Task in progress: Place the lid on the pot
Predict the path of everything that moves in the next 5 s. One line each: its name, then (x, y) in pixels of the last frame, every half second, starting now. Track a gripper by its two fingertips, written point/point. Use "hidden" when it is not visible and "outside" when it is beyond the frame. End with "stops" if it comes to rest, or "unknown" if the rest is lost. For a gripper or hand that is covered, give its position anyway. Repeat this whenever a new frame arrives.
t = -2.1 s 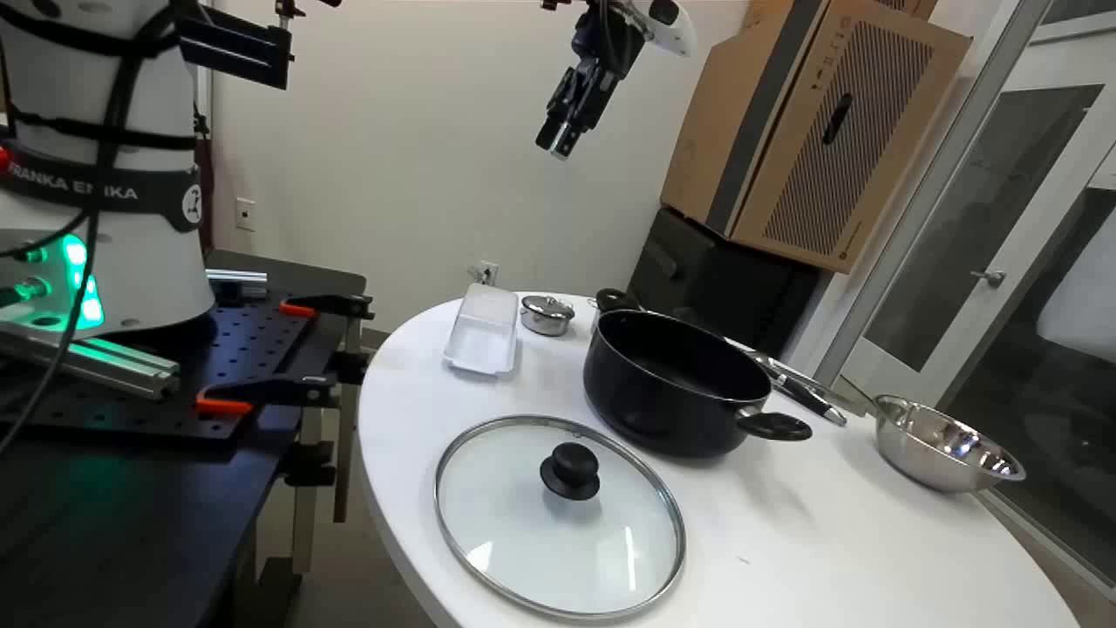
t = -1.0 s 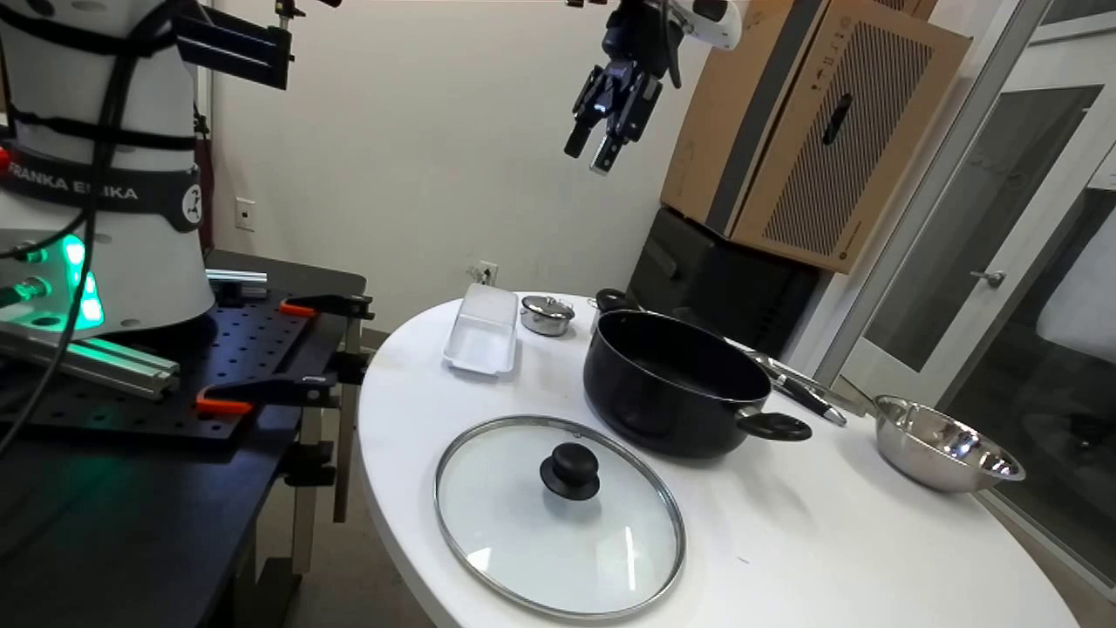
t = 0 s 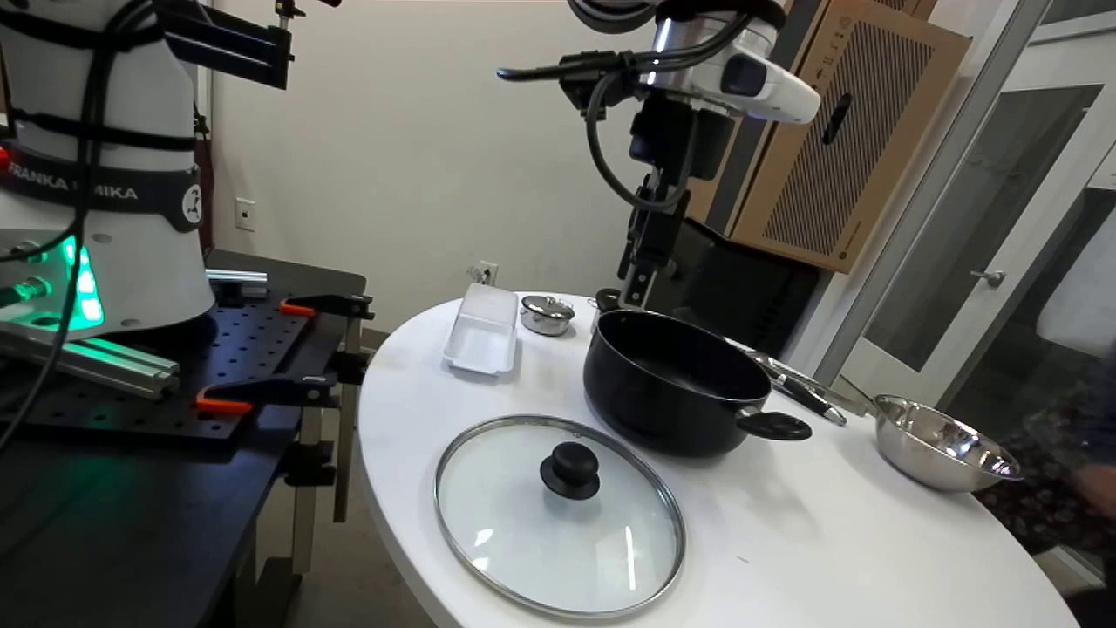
glass lid with black knob: (560, 511) (560, 511) (560, 511) (560, 511) (560, 511) (560, 511) (560, 511) (564, 512) (573, 514) (579, 495) (597, 414)
gripper: (631, 310)/(627, 284) (611, 319)/(623, 292) (562, 362)/(613, 333) (535, 425)/(605, 401) (540, 440)/(609, 420) (555, 445)/(625, 426) (544, 463)/(616, 445) (534, 476)/(603, 460) (563, 480)/(604, 469) (566, 464)/(602, 454) (582, 381)/(619, 368)

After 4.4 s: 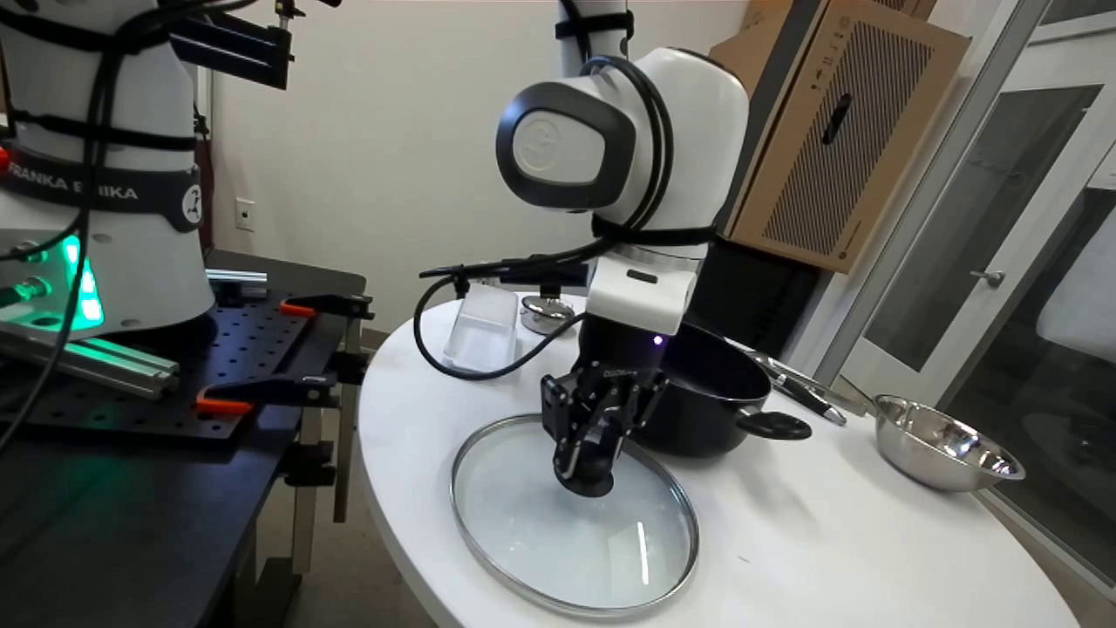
glass lid with black knob: (575, 511) (593, 430) (613, 350) (650, 279) (611, 301) (594, 319) (636, 312) (672, 319) (703, 331) (705, 339) (694, 335)
gripper: (566, 473)/(603, 463) (579, 400)/(616, 387) (604, 316)/(635, 303) (645, 252)/(663, 241) (624, 269)/(644, 259) (584, 300)/(606, 290) (625, 286)/(645, 276) (682, 294)/(700, 286) (700, 308)/(718, 303) (701, 318)/(719, 312) (690, 314)/(708, 309)

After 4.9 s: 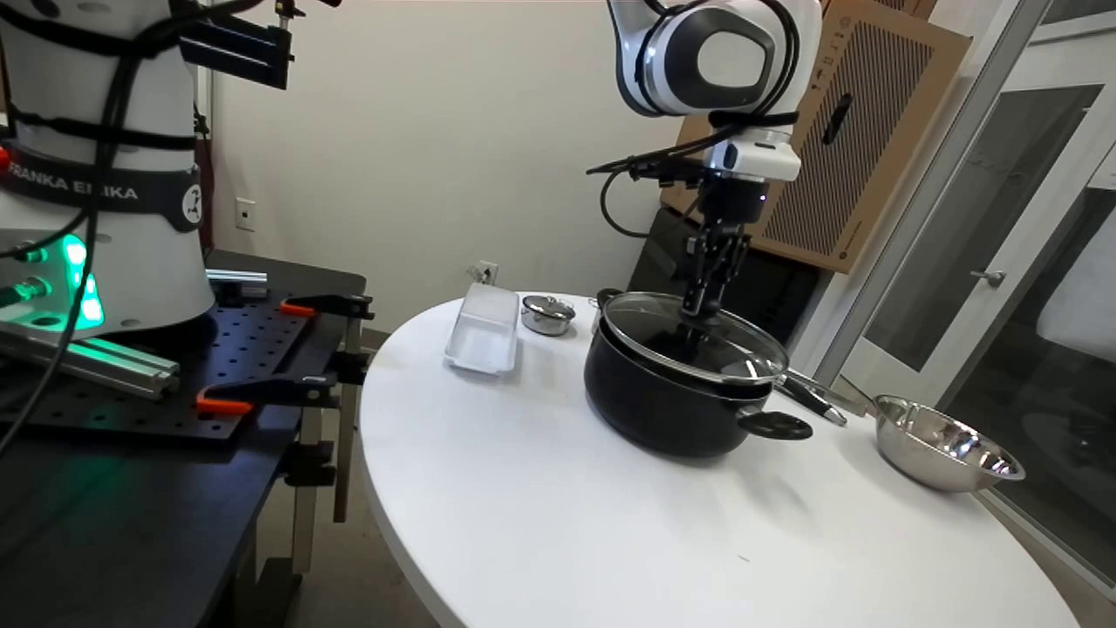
gripper: (691, 314)/(709, 309) (686, 320)/(704, 315) (687, 325)/(706, 321) (686, 324)/(705, 320) (686, 323)/(705, 318) (690, 318)/(709, 313) (687, 323)/(706, 318) (686, 328)/(706, 324) (684, 329)/(703, 325) (679, 325)/(711, 319) (700, 293)/(737, 282)

